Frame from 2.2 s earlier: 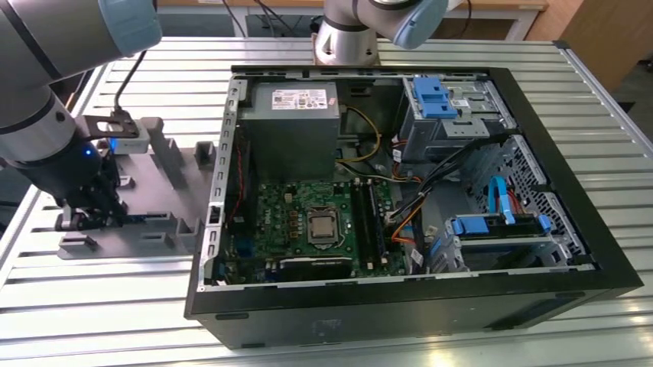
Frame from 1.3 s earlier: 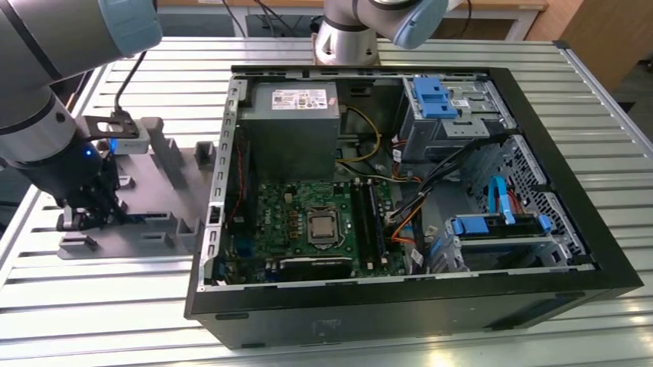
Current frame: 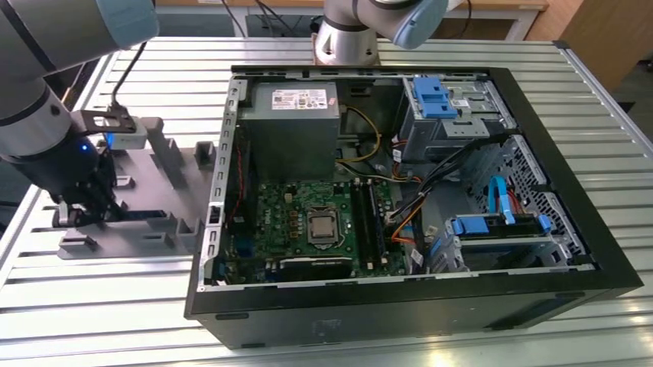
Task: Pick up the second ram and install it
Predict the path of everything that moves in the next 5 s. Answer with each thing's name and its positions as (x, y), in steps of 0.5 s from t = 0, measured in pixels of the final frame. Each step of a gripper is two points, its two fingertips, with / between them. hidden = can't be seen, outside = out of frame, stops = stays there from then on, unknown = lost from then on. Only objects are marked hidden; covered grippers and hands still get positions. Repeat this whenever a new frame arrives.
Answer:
blue RAM stick: (114, 216) (108, 208) (101, 200) (94, 191) (85, 181) (76, 170) (66, 158) (55, 146) (41, 133) (34, 124) (34, 122)
gripper: (117, 217)/(116, 219) (110, 209)/(109, 212) (102, 201)/(101, 203) (94, 192)/(93, 195) (85, 183)/(84, 185) (76, 172)/(74, 175) (65, 161)/(63, 163) (53, 149)/(52, 151) (40, 135)/(39, 137) (34, 128)/(32, 131) (35, 128)/(33, 131)

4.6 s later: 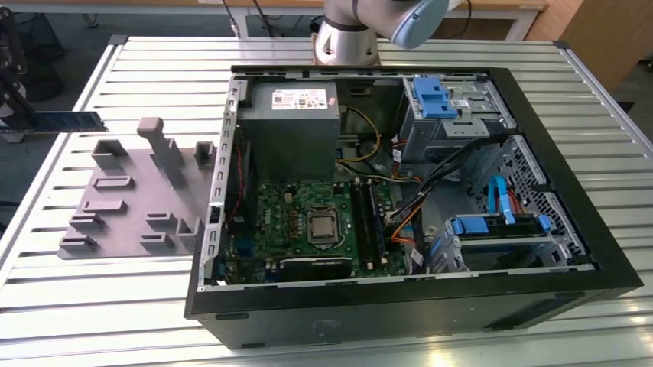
blue RAM stick: (33, 122) (35, 122) (56, 122) (77, 122) (100, 122) (125, 121) (147, 121) (169, 121) (191, 121) (213, 121) (234, 121)
gripper: (34, 128)/(32, 131) (38, 128)/(36, 131) (59, 128)/(58, 130) (82, 128)/(81, 130) (105, 128)/(104, 130) (127, 128)/(126, 130) (149, 128)/(148, 130) (171, 128)/(170, 131) (192, 128)/(192, 131) (213, 129)/(213, 131) (234, 129)/(234, 131)

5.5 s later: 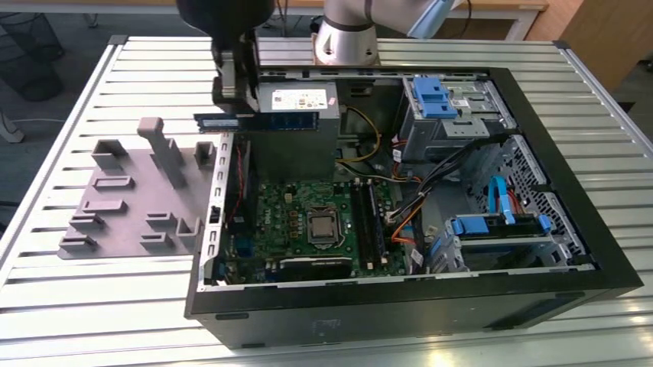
blue RAM stick: (256, 121) (277, 121) (297, 121) (318, 121) (339, 121) (359, 122) (379, 122) stops
gripper: (255, 129)/(255, 131) (275, 129)/(275, 131) (296, 129)/(296, 131) (316, 129)/(316, 131) (335, 129)/(335, 131) (355, 129)/(355, 131) (369, 129)/(369, 131) stops

